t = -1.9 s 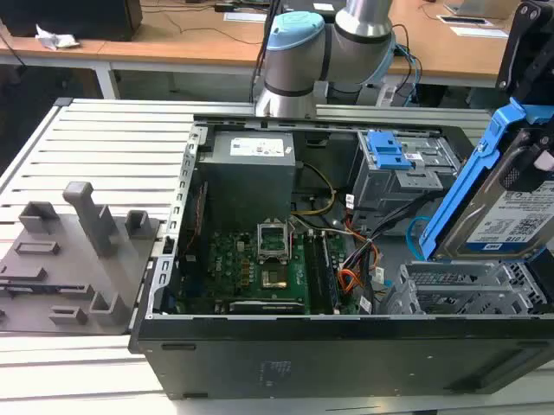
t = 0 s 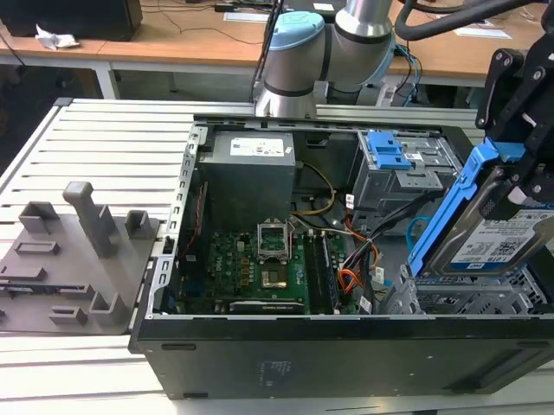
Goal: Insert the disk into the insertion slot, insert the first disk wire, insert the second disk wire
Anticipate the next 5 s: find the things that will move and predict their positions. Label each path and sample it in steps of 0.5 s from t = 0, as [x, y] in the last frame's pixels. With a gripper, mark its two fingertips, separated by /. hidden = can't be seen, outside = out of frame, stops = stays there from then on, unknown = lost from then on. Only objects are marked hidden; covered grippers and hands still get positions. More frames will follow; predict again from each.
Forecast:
hard disk in blue caddy: [497, 214] [501, 218] [501, 221] [500, 224] [496, 227] [491, 231] [485, 238] [479, 244] [475, 249] [471, 254] [467, 261]
gripper: [479, 187]/[495, 209] [482, 191]/[497, 213] [483, 192]/[498, 214] [481, 195]/[496, 217] [478, 195]/[492, 217] [474, 201]/[488, 222] [469, 208]/[482, 229] [463, 216]/[476, 238] [459, 223]/[471, 244] stops

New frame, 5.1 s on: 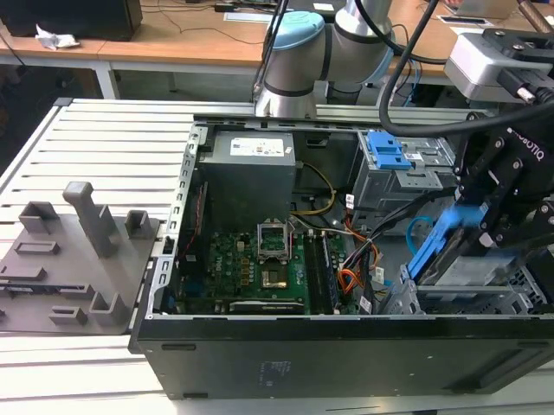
hard disk in blue caddy: [467, 263] [435, 306] stops
gripper: [458, 223]/[471, 245] [455, 213]/[478, 253] [454, 210]/[480, 255] [455, 212]/[478, 253] [459, 224]/[470, 245] [459, 224]/[470, 245] [457, 228]/[468, 248] [452, 234]/[463, 254] [454, 244]/[457, 249] [454, 253]/[454, 254] [455, 257]/[456, 257]

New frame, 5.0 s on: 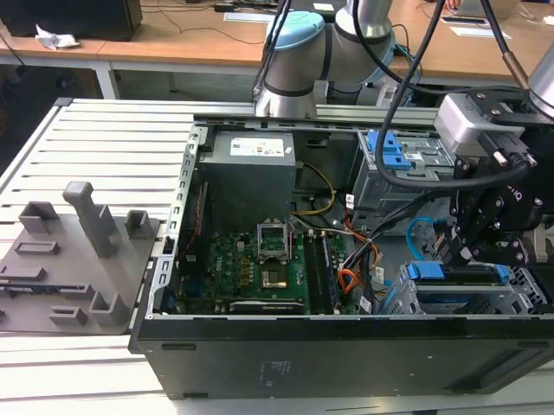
gripper: [455, 257]/[456, 257] [456, 257]/[456, 257] [456, 257]/[456, 257] [456, 257]/[456, 257] [463, 257]/[463, 257] [481, 256]/[482, 256] [494, 254]/[494, 254] [504, 242]/[504, 243] [510, 236]/[510, 236] stops

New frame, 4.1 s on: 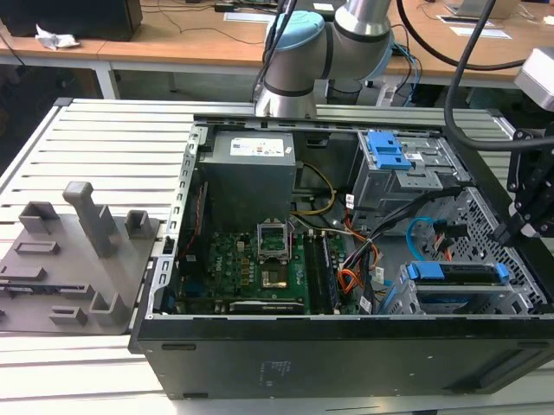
gripper: [510, 236]/[510, 236] [510, 236]/[510, 236] [508, 234]/[512, 238] [504, 225]/[518, 246] [501, 221]/[515, 241] [493, 209]/[505, 228] [488, 202]/[500, 220] [487, 199]/[499, 216] [486, 200]/[497, 217] [485, 202]/[496, 219] [483, 204]/[494, 222]

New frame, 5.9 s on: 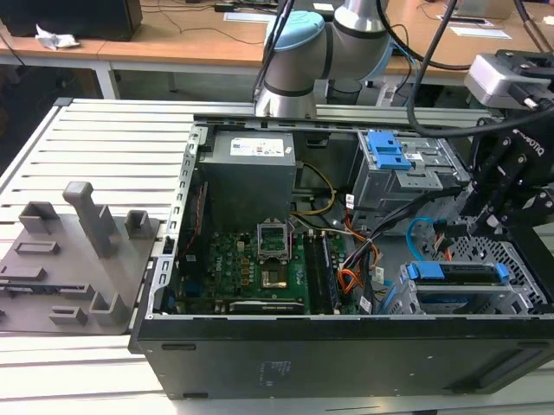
black power connector with orange and red wires: [454, 233] [454, 233] [454, 233] [454, 233] [453, 234] [451, 235] [453, 236] [456, 238] [458, 241] [460, 245] [463, 248]
gripper: [467, 212]/[477, 230] [459, 214]/[469, 231] [453, 217]/[463, 234] [451, 220]/[461, 237] [452, 223]/[459, 236] [454, 227]/[457, 231] [454, 227]/[457, 231] [460, 227]/[463, 231] [462, 230]/[465, 235] [466, 236]/[469, 241] [468, 241]/[471, 246]

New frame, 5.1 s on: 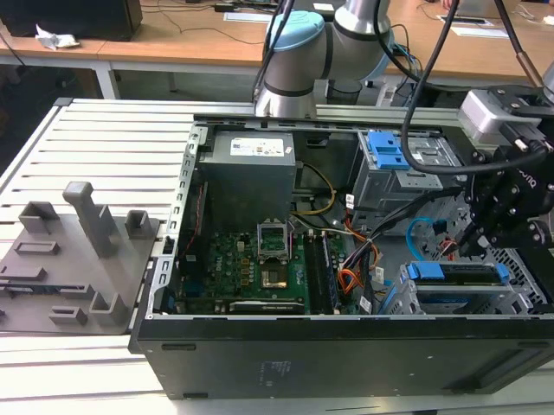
black power connector with orange and red wires: [463, 249] [466, 255] [468, 258] [469, 261] stops
gripper: [469, 242]/[472, 247] [473, 250]/[476, 255] [474, 252]/[477, 258] [475, 254]/[478, 259] [475, 257]/[478, 262] [476, 258]/[479, 263] [475, 258]/[479, 264] [476, 254]/[482, 265] [485, 242]/[492, 253] [489, 238]/[496, 248] [492, 242]/[493, 243]

